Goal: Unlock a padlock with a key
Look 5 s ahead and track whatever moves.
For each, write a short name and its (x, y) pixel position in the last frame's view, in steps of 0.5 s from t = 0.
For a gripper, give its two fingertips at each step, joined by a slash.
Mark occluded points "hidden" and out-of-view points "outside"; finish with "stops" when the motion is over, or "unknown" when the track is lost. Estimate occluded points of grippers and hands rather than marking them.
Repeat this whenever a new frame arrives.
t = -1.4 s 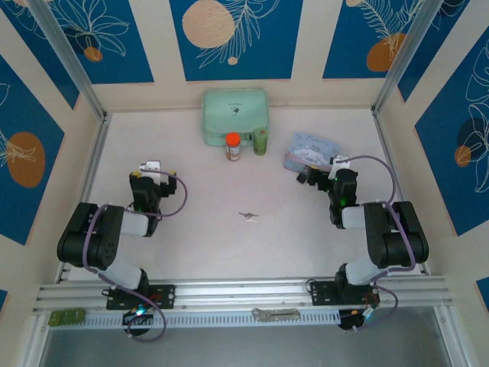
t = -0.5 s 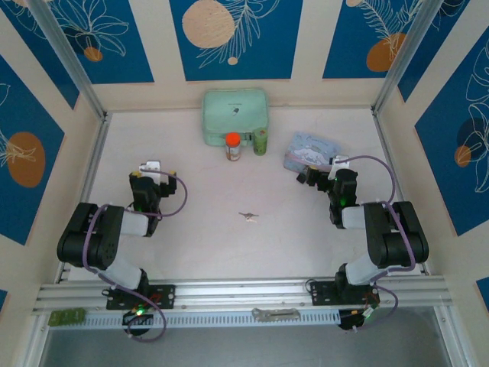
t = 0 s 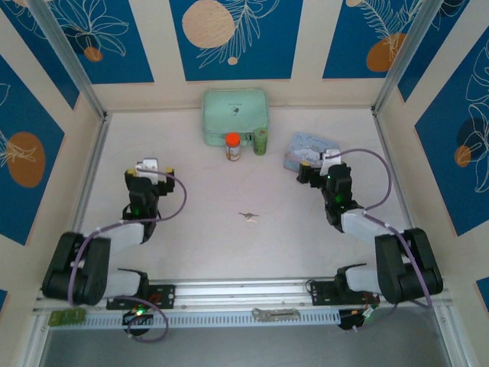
small silver keys: (248, 216) hidden hidden hidden (248, 216) (247, 215) (248, 210) (254, 212) (258, 218) (260, 219) (258, 215)
left gripper: (131, 171)/(170, 170) (147, 173)/(176, 173) (164, 175)/(183, 177) (181, 177)/(189, 180) (191, 175)/(198, 180) (217, 191)/(223, 196) (230, 191)/(235, 196) (231, 189)/(236, 194) (222, 183)/(228, 188) stops
right gripper: (304, 163)/(342, 164) (284, 182)/(312, 180) (264, 201)/(281, 197) (244, 220)/(251, 213) (246, 220)/(251, 215) (248, 218)/(251, 216) (249, 210)/(250, 207) (254, 210)/(254, 206) (254, 213)/(258, 207) stops

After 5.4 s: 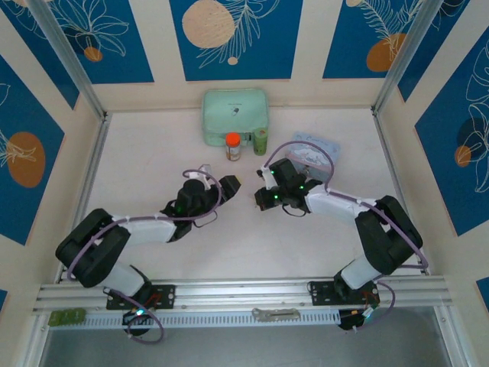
small silver keys: (256, 203) (254, 197) (252, 192) (251, 191) (250, 191) (250, 188) stops
left gripper: (237, 179)/(241, 184) (244, 181)/(246, 186) (248, 182)/(250, 187) (248, 184)/(249, 187) (248, 185)/(249, 188) (248, 182)/(249, 185) (248, 178)/(248, 181) (247, 177)/(247, 180) (245, 178)/(246, 181) (247, 177)/(246, 182) (245, 172)/(245, 177)
right gripper: (257, 201)/(257, 198) (255, 195)/(255, 192) (253, 192)/(253, 189) (252, 191)/(252, 188) (251, 190)/(251, 187) (253, 189)/(253, 186) (255, 188)/(255, 185) (253, 188)/(253, 184) (249, 187)/(249, 184) stops

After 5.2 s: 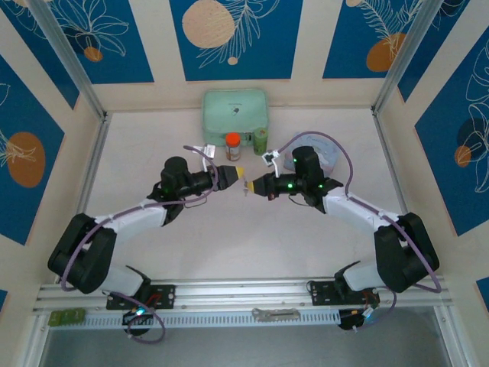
small silver keys: (245, 187) (245, 186) (244, 185) (238, 186) (228, 188) (224, 189) (217, 187) (211, 183) (211, 182) (211, 181) (216, 177)
light blue tin box: (312, 156) (312, 156) (312, 156) (312, 156) (310, 156) (306, 155) (295, 161) (278, 170) (257, 178) (236, 186) (231, 187)
small black padlock: hidden hidden hidden hidden (301, 177) (301, 177) (293, 182) (280, 190) (262, 195) (245, 201) (241, 202)
left gripper: (243, 170)/(243, 174) (245, 174)/(245, 177) (246, 174)/(245, 177) (238, 176)/(238, 179) (227, 181)/(227, 183) (223, 182)/(223, 184) (217, 180)/(217, 182) (210, 177)/(211, 179) (210, 176)/(211, 179) (209, 175)/(210, 178) (215, 171)/(215, 173)
right gripper: (248, 187)/(248, 185) (248, 185)/(248, 182) (247, 182)/(247, 179) (274, 167)/(275, 159) (312, 148)/(313, 136) (314, 153)/(315, 141) (306, 161)/(307, 150) (290, 170)/(291, 160) (269, 174)/(269, 164) (248, 177)/(247, 168) (240, 176)/(239, 169)

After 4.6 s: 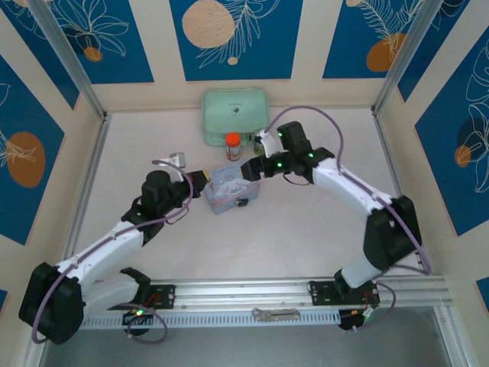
small silver keys: (211, 180) (218, 176) (224, 172) (231, 167) (235, 171) (259, 178) (264, 180) (255, 177) (247, 173) (243, 172) (242, 171)
light blue tin box: (231, 187) (231, 187) (231, 187) (231, 187) (231, 187) (231, 187) (229, 186) (225, 183) (220, 181) stops
left gripper: (209, 175)/(210, 177) (216, 170)/(217, 173) (223, 165)/(223, 168) (229, 161)/(230, 163) (231, 161)/(229, 167) (239, 198)/(238, 205) (240, 213)/(240, 220) (234, 207)/(236, 213) (229, 201)/(232, 207) (228, 198)/(232, 203) (230, 197)/(234, 201)
right gripper: (244, 177)/(243, 169) (239, 175)/(238, 168) (234, 173)/(234, 168) (229, 171)/(229, 167) (236, 171)/(236, 168) (259, 177)/(259, 175) (265, 178)/(265, 176) (256, 175)/(255, 172) (247, 171)/(246, 169) (243, 170)/(242, 167) (242, 169)/(242, 167)

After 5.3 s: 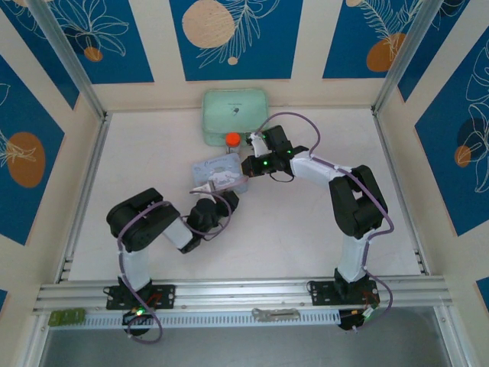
small silver keys: (242, 171) (245, 182) (249, 194) (249, 201) (248, 206) stops
light blue tin box: (220, 177) (221, 179) (223, 181) (224, 183) (227, 183) (228, 184) (228, 185) (228, 186) (230, 186) (234, 186) (236, 187)
right gripper: (242, 169)/(241, 167) (246, 181)/(245, 179) (250, 193)/(249, 191) (250, 201)/(250, 199) (249, 207)/(248, 204) (247, 211)/(247, 209) (246, 211)/(246, 209) (245, 211)/(245, 209) (245, 211)/(245, 209) (246, 209)/(246, 206) (247, 207)/(246, 205)

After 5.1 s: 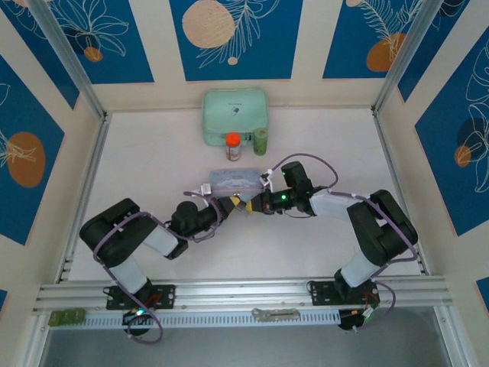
small silver keys: (247, 209) (251, 211) (256, 214) (256, 212) (257, 210) (259, 208) (258, 207) (246, 197) (242, 205) stops
light blue tin box: (236, 187) (237, 187) (237, 188) (238, 188) (239, 190) (239, 191) (232, 193) (216, 190) (215, 180) (218, 174) (221, 174)
small black padlock: (240, 204) (239, 207) (238, 211) (241, 210) (241, 208) (241, 209) (235, 211) (224, 207) (225, 198) (227, 193) (229, 192)
left gripper: (238, 200)/(240, 203) (237, 203)/(239, 206) (237, 205)/(239, 209) (241, 206)/(244, 210) (242, 208)/(248, 212) (242, 209)/(249, 214) (236, 213)/(241, 217) (225, 208)/(228, 212) (224, 198)/(226, 201) (224, 191)/(227, 194) (226, 190)/(229, 193)
right gripper: (247, 207)/(246, 205) (252, 211)/(251, 209) (257, 214)/(256, 211) (257, 212)/(256, 210) (257, 210)/(257, 208) (259, 208)/(259, 206) (258, 207)/(258, 205) (246, 196)/(245, 194) (243, 205)/(242, 202) stops

